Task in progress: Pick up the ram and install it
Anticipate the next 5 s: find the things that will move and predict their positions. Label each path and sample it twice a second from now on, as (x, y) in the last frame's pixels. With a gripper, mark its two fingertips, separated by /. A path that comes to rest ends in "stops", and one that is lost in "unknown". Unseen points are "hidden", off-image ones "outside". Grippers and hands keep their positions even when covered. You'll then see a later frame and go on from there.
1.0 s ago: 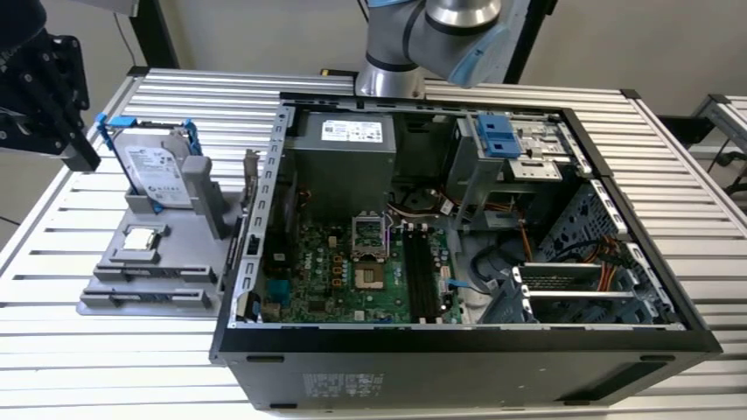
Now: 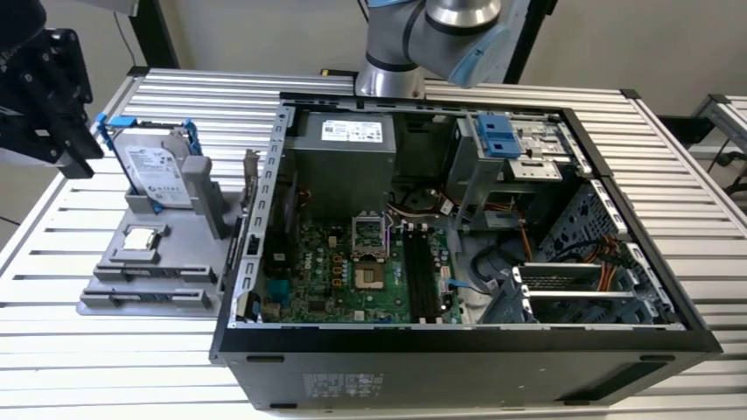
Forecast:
gripper: (96, 121)/(60, 191) (95, 121)/(60, 191) (95, 121)/(61, 191) (95, 121)/(61, 191) (96, 125)/(62, 194) (97, 129)/(64, 199) (99, 132)/(66, 202) (101, 136)/(68, 205) (102, 138)/(69, 207) (102, 141)/(69, 210) (102, 146)/(69, 215)

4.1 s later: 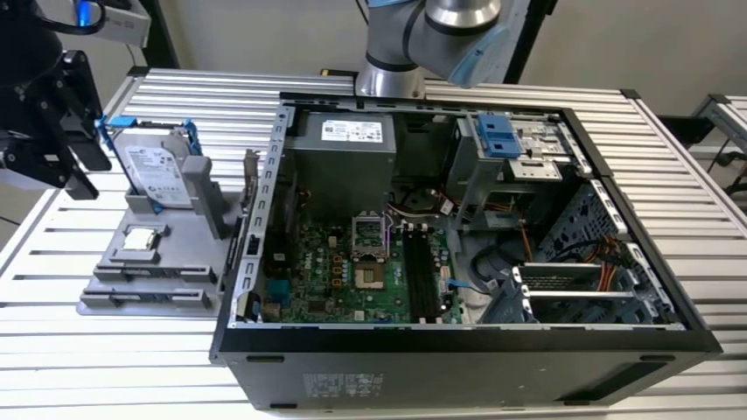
gripper: (102, 139)/(69, 208) (102, 142)/(69, 211) (102, 147)/(69, 216) (104, 152)/(71, 221) (106, 155)/(73, 224) (112, 163)/(76, 231) (114, 169)/(78, 238) (114, 178)/(78, 249) (114, 185)/(81, 256) (116, 190)/(84, 260) (118, 195)/(88, 265)

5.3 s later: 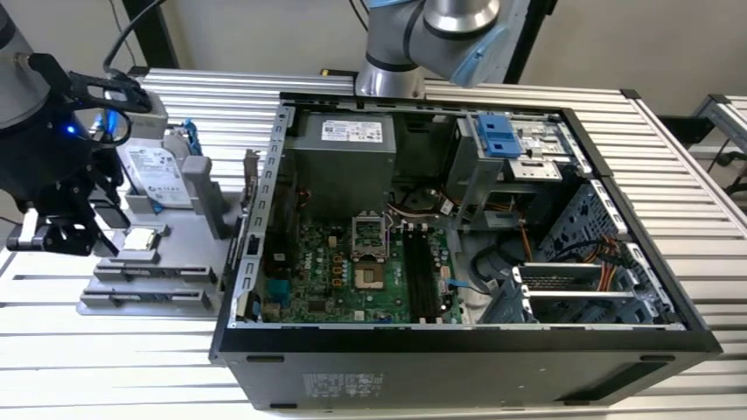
gripper: (120, 198)/(90, 268) (124, 204)/(94, 273) (127, 209)/(98, 278) (130, 214)/(102, 282) (132, 218)/(105, 286) (133, 220)/(107, 288) (133, 220)/(107, 288) (135, 222)/(109, 290) (137, 227)/(112, 294) (138, 231)/(113, 299) (140, 237)/(115, 304)

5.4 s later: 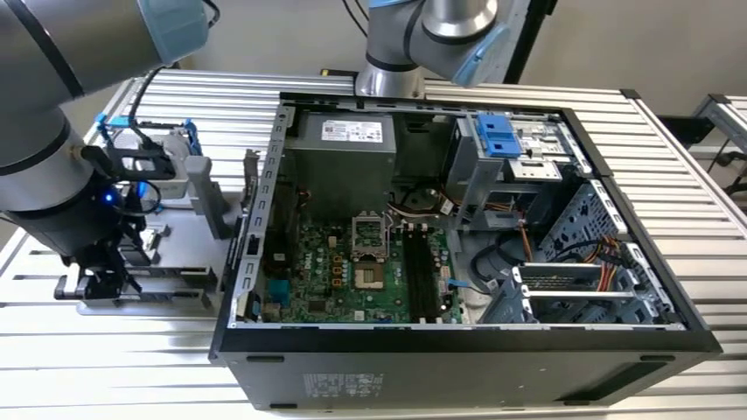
gripper: (141, 240)/(117, 307) (142, 245)/(118, 312) (144, 249)/(120, 316) (146, 253)/(122, 320) (148, 257)/(125, 323) (150, 260)/(127, 326) (150, 261)/(127, 326) (151, 262)/(128, 327) (151, 262)/(128, 327) (144, 297)/(144, 297) (144, 297)/(144, 297)

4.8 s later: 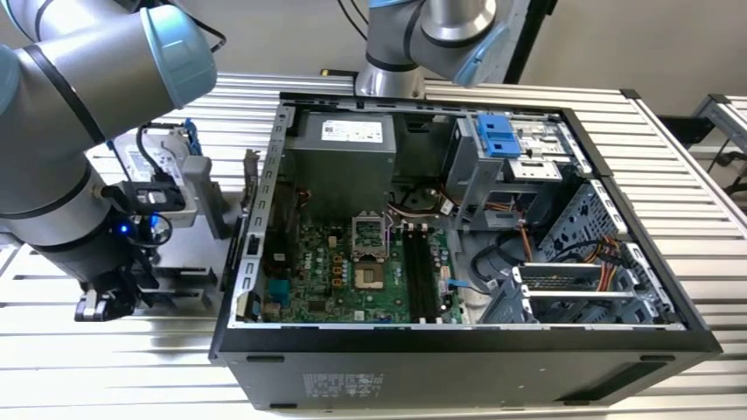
RAM stick: (144, 296) (145, 295) (145, 295) (145, 295) (144, 294) (141, 291) (138, 288) (136, 285) (135, 285) (135, 284) (132, 279)
gripper: (144, 297)/(144, 297) (144, 297)/(144, 297) (144, 297)/(144, 297) (144, 297)/(144, 297) (144, 297)/(144, 297) (142, 295)/(142, 295) (139, 290)/(139, 290) (137, 288)/(137, 288) stops

